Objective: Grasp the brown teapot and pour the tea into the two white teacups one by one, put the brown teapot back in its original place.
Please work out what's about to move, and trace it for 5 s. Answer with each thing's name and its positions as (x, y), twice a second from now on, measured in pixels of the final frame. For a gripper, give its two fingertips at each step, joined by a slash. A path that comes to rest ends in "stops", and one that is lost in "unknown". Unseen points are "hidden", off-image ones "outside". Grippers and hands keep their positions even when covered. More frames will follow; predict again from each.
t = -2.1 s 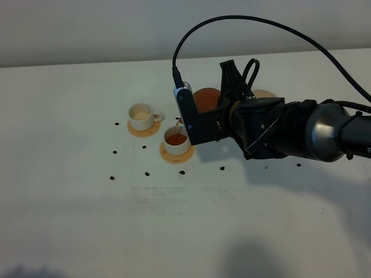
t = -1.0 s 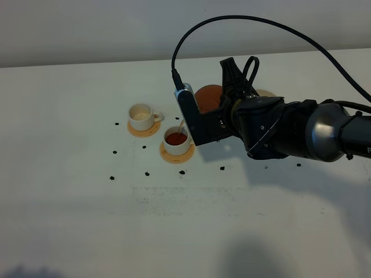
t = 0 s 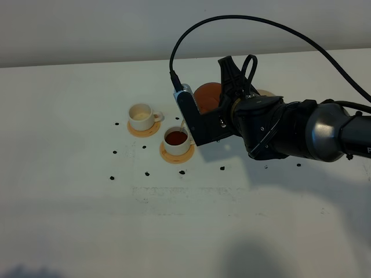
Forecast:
brown teapot: (207, 103) (207, 103) (207, 103) (207, 105) (210, 113) (214, 124) (218, 134) (221, 128) (223, 123) (218, 100) (206, 78)
black robot gripper: (224, 97)/(226, 103) (224, 97)/(226, 103) (224, 97)/(226, 102) (226, 100)/(227, 106) (231, 111)/(231, 117) (237, 124)/(234, 129) (242, 135)/(238, 140) (244, 129)/(240, 134) (247, 123)/(243, 128) (242, 100)/(238, 105) (229, 77)/(225, 81)

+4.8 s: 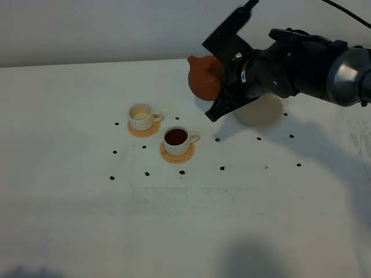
brown teapot: (209, 78) (199, 78) (185, 86) (176, 88) (170, 90) (162, 88) (162, 82) (167, 79) (168, 81) (166, 85) (165, 87)
black robot gripper: (232, 76)/(228, 81) (222, 77)/(218, 82) (208, 85)/(205, 90) (197, 85)/(196, 91) (191, 87)/(191, 93) (183, 85)/(183, 90) (183, 78)/(183, 84) (187, 75)/(188, 81) (187, 77)/(188, 82) (185, 81)/(186, 86) (183, 82)/(185, 87)

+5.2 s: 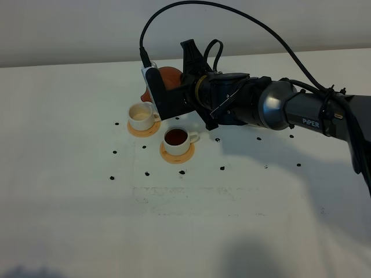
brown teapot: (165, 87) (164, 87) (164, 86) (163, 85) (162, 83) (161, 82) (161, 80) (161, 80) (161, 79) stops
black robot gripper: (183, 82)/(185, 87) (183, 81)/(185, 87) (182, 81)/(184, 86) (181, 80)/(184, 85) (180, 78)/(183, 83) (180, 76)/(182, 82) (178, 75)/(181, 80) (178, 74)/(181, 79) (178, 73)/(181, 78) stops

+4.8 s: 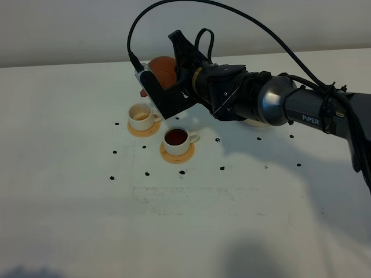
brown teapot: (161, 77) (160, 77) (158, 78) (158, 79) (158, 79) (158, 78) (157, 78) (156, 75) (155, 73) (154, 71) (154, 70)
black robot gripper: (178, 71)/(181, 76) (177, 71)/(180, 76) (175, 72)/(178, 77) (174, 72)/(177, 78) (174, 72)/(177, 78) (174, 72)/(177, 77) (174, 72)/(177, 77) (172, 69)/(175, 74) (171, 67)/(174, 71) (170, 65)/(174, 69) (169, 64)/(173, 68)

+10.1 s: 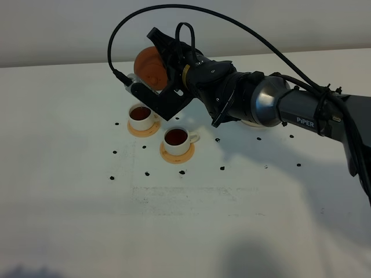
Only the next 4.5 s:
brown teapot: (153, 68) (152, 67) (151, 65) (158, 66) (184, 63) (190, 76) (196, 89) (183, 94) (183, 107) (187, 97)
black robot gripper: (167, 61)/(171, 65) (168, 61)/(171, 65) (171, 62)/(173, 67) (181, 65)/(180, 70) (207, 62)/(203, 67) (213, 75)/(209, 79) (219, 87)/(215, 92) (206, 94)/(202, 99) (205, 106)/(201, 111) (210, 97)/(206, 101)

